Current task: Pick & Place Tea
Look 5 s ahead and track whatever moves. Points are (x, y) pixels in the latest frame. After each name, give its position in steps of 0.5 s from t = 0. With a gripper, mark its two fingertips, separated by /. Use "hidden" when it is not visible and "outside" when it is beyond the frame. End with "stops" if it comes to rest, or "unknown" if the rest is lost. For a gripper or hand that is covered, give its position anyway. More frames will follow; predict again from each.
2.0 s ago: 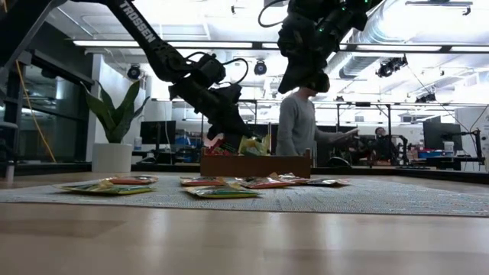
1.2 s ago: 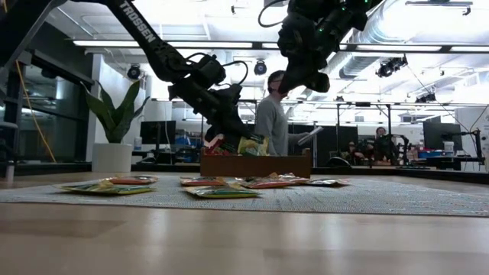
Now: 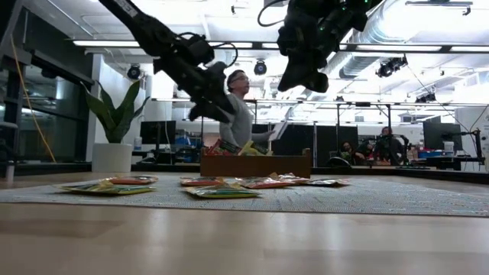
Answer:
robot's left gripper: (231, 120)/(236, 112) (203, 118)/(209, 107) (161, 111)/(172, 94) (153, 135)/(161, 119) (166, 170)/(172, 155) (168, 170)/(174, 155) (168, 170)/(174, 155) (173, 168)/(180, 154) (180, 176)/(193, 160) (176, 178)/(189, 160) (174, 179)/(188, 161)
robot's right gripper: (278, 88)/(278, 88) (277, 80)/(277, 80) (252, 61)/(252, 61) (235, 131)/(235, 131) (235, 144)/(235, 144) (236, 165)/(236, 165) (231, 180)/(231, 180) (230, 198)/(230, 198) (229, 199)/(229, 199) (228, 199)/(228, 199) (218, 193)/(218, 193)

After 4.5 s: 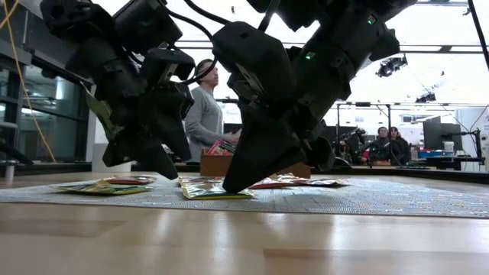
green and yellow tea packet: (218, 190) (213, 189) (209, 189) (209, 189) (209, 190) (209, 190) (213, 185) (231, 150) (245, 119) (248, 110) (256, 124)
robot's left gripper: (176, 178)/(189, 160) (174, 179)/(188, 161) (180, 196)/(195, 176) (185, 191)/(200, 171) (185, 182)/(186, 182) (188, 182)/(188, 182) (189, 182)/(189, 182) (216, 133)/(216, 133) (239, 81)/(239, 81) (242, 92)/(242, 92) (246, 115)/(246, 115)
robot's right gripper: (228, 199)/(228, 199) (218, 193)/(218, 193) (219, 193)/(219, 193) (221, 194)/(221, 194) (222, 195)/(222, 195) (215, 190)/(215, 190) (236, 116)/(236, 116) (316, 31)/(316, 31) (357, 48)/(358, 48) outside outside

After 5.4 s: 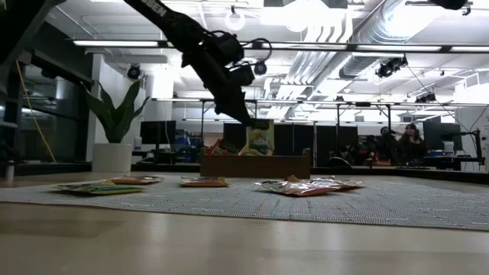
green and yellow tea packet: (260, 136) (255, 140) (254, 141) (254, 141) (254, 143) (254, 152) stops
robot's left gripper: (251, 125)/(251, 125) (244, 130)/(244, 130) (244, 139)/(244, 139) (244, 139)/(244, 139) (242, 132)/(245, 130) (238, 100)/(238, 100) (218, 76)/(218, 76) (183, 74)/(183, 74) (157, 82)/(157, 82) (101, 96)/(101, 96) (41, 126)/(41, 126)
robot's right gripper: outside outside outside outside outside outside outside outside outside outside (156, 75)/(156, 75)

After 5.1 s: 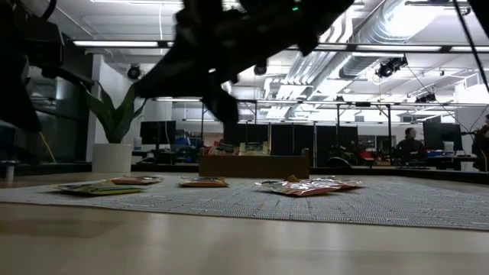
robot's left gripper: (36, 129)/(36, 129) (32, 133)/(32, 133) (34, 132)/(34, 132) (36, 132)/(36, 132) (26, 141)/(31, 127) (49, 146)/(64, 124) (61, 167)/(78, 140) (57, 180)/(77, 155) (55, 191)/(76, 164) (59, 182)/(80, 152) (61, 181)/(82, 151)
robot's right gripper: (135, 82)/(135, 82) (118, 152)/(118, 152) (123, 165)/(123, 165) (125, 184)/(125, 184) (129, 188)/(129, 188) (129, 188)/(129, 188) (129, 189)/(129, 189) (127, 187)/(127, 187) (126, 186)/(126, 186) stops

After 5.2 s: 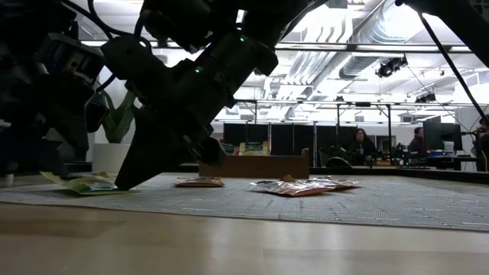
green and yellow tea packet: (88, 184) (86, 183) (87, 182) (90, 180) (128, 148) (192, 101) (222, 101) (242, 105) (246, 117) (251, 128) (253, 136)
robot's left gripper: (61, 181)/(82, 151) (64, 179)/(79, 157) (70, 177)/(70, 176) (74, 175)/(74, 175) (110, 130)/(110, 130) (188, 77)/(188, 77) (214, 72)/(214, 72) (237, 99)/(237, 99) (244, 118)/(244, 118) (248, 118)/(248, 118) (243, 133)/(243, 133)
robot's right gripper: (120, 182)/(120, 182) (117, 179)/(117, 179) (117, 178)/(117, 178) (122, 125)/(123, 127) (228, 38)/(229, 40) (301, 38)/(302, 39) outside outside outside outside outside

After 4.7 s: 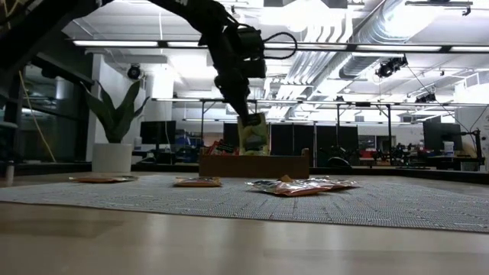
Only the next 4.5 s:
green and yellow tea packet: (253, 133) (252, 138) (252, 144) (251, 149) stops
robot's left gripper: (247, 123)/(247, 123) (245, 136)/(245, 136) (247, 136)/(247, 135) (247, 114)/(248, 111) (243, 101)/(243, 101) (259, 75)/(259, 75) (244, 37)/(244, 37) (187, 77)/(187, 77) (109, 125)/(109, 125) (90, 138)/(90, 138)
robot's right gripper: outside outside outside outside outside (403, 16)/(403, 16) (363, 25)/(363, 25) (305, 27)/(305, 27) (206, 33)/(206, 33) (125, 80)/(125, 80)

